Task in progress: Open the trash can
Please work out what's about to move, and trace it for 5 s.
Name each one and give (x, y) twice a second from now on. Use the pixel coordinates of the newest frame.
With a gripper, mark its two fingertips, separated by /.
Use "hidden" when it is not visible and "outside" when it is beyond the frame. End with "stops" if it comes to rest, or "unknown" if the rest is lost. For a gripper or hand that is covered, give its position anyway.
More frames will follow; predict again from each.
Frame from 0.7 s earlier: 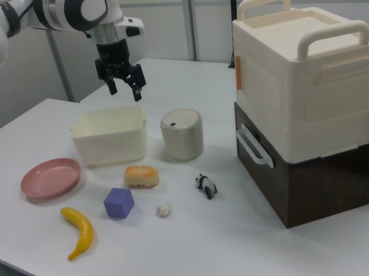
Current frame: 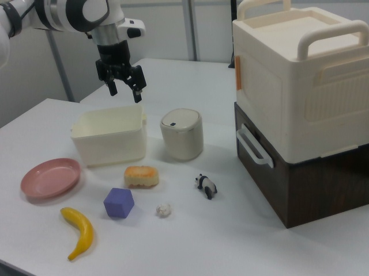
black robot gripper: (114, 95)/(138, 102) (113, 95)/(138, 102) (113, 96)/(137, 103) (113, 96)/(137, 103) (113, 96)/(137, 103) (113, 96)/(137, 103) (113, 96)/(137, 103) (114, 97)/(137, 104) (140, 110)/(151, 112) (160, 116)/(162, 115) (169, 113)/(172, 112)

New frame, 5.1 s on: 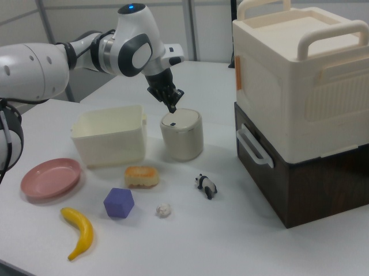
small cream trash can: (182, 134) (182, 134) (182, 134) (182, 134) (182, 133) (183, 127) stops
black robot gripper: (171, 112)/(174, 112) (174, 122)/(177, 121) (175, 125)/(178, 124) (175, 122)/(178, 121) (173, 115)/(175, 114) (152, 97)/(155, 96) (135, 96)/(138, 96) (118, 97)/(121, 97) (111, 95)/(119, 97) (106, 91)/(122, 95) (101, 88)/(125, 93)

